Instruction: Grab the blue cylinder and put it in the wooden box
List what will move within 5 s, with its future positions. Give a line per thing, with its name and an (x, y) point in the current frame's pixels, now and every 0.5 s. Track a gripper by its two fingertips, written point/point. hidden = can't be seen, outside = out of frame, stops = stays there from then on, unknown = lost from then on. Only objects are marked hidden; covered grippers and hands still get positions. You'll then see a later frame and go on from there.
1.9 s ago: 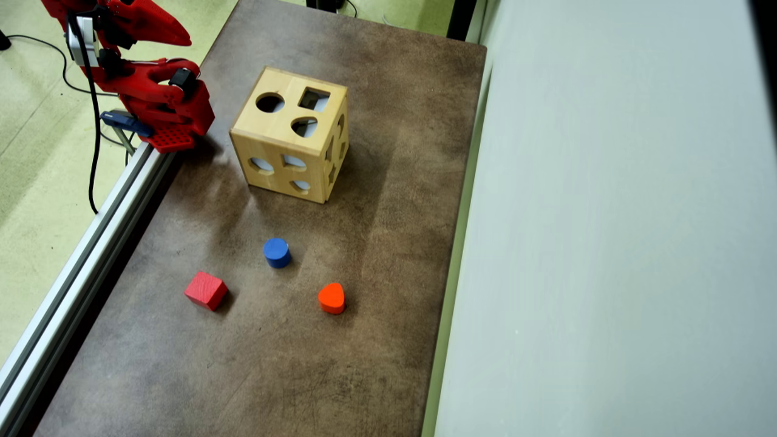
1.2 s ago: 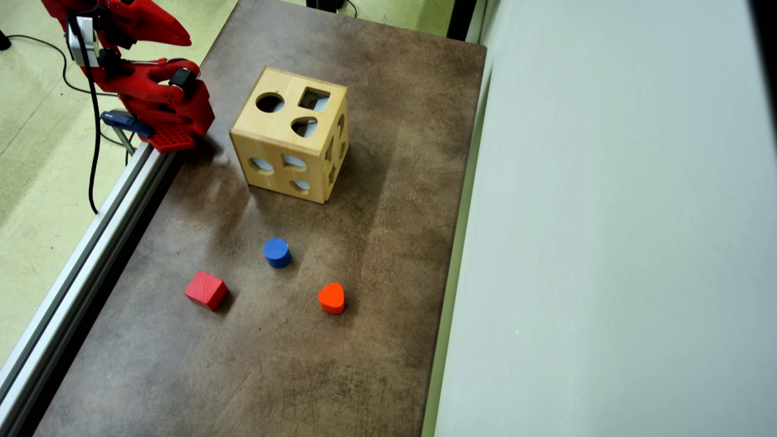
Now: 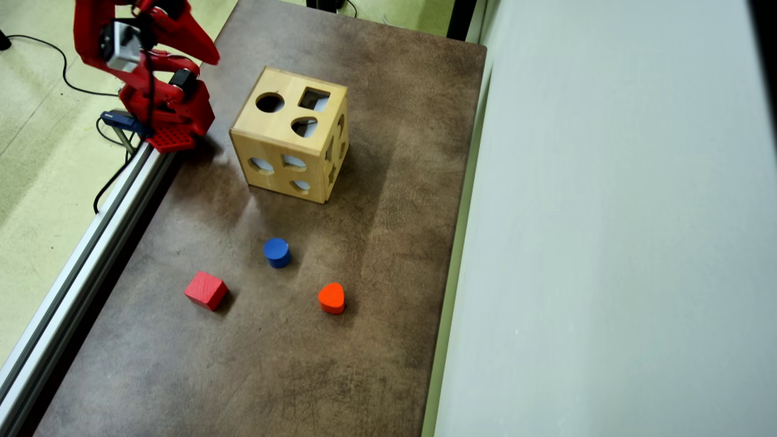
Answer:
gripper: (220, 64)/(219, 65) (247, 116)/(246, 116) (228, 192)/(228, 191) (234, 201)/(233, 200) (249, 204)/(245, 200) (256, 208)/(241, 194) (258, 221)/(242, 204) (253, 232)/(238, 214) (258, 242)/(243, 223) (261, 247)/(246, 229) (263, 250)/(248, 232)

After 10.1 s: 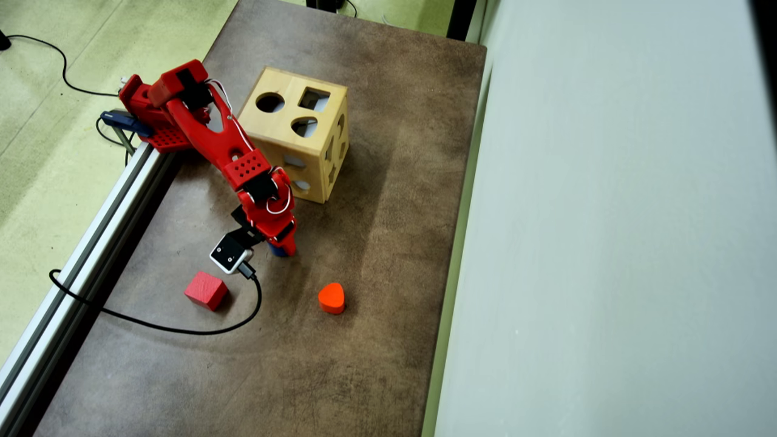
blue cylinder: (282, 243) (279, 240) (272, 222) (267, 188) (263, 149) (270, 118) (264, 98) (262, 89) stops
gripper: (270, 244)/(260, 232) (273, 244)/(262, 232) (267, 225)/(255, 214) (251, 194)/(240, 183) (248, 160)/(235, 151) (266, 128)/(250, 123) (270, 104)/(254, 101) (254, 99)/(238, 97) stops

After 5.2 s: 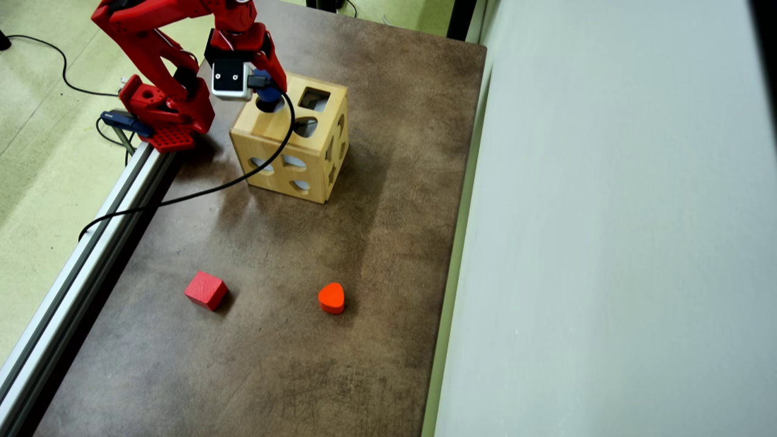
gripper: (262, 95)/(244, 92) (263, 93)/(245, 91) (259, 98)/(242, 95) (258, 100)/(241, 96) (259, 101)/(242, 97) (259, 102)/(242, 98) (261, 99)/(239, 95) (259, 100)/(237, 95) (256, 90)/(235, 88) (254, 90)/(244, 89) (249, 110)/(239, 106)

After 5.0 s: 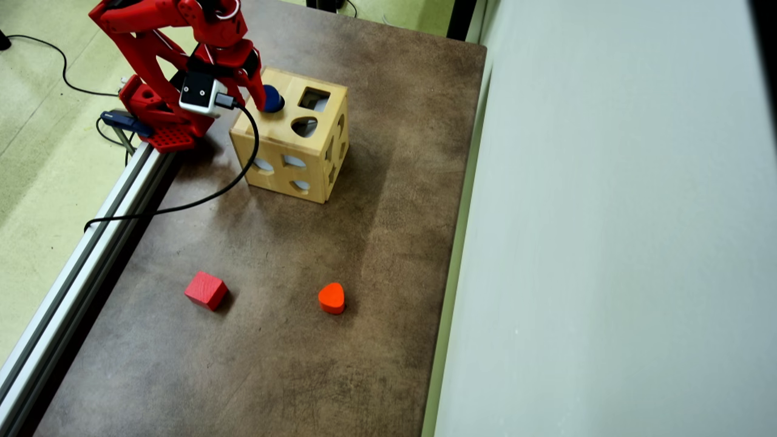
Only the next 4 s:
gripper: (249, 110)/(239, 106) (256, 103)/(245, 100) (259, 101)/(249, 99) (257, 90)/(246, 89) (257, 88)/(246, 87) (257, 78)/(247, 79) (256, 76)/(246, 77) (239, 80)/(237, 81) (214, 60)/(214, 60)

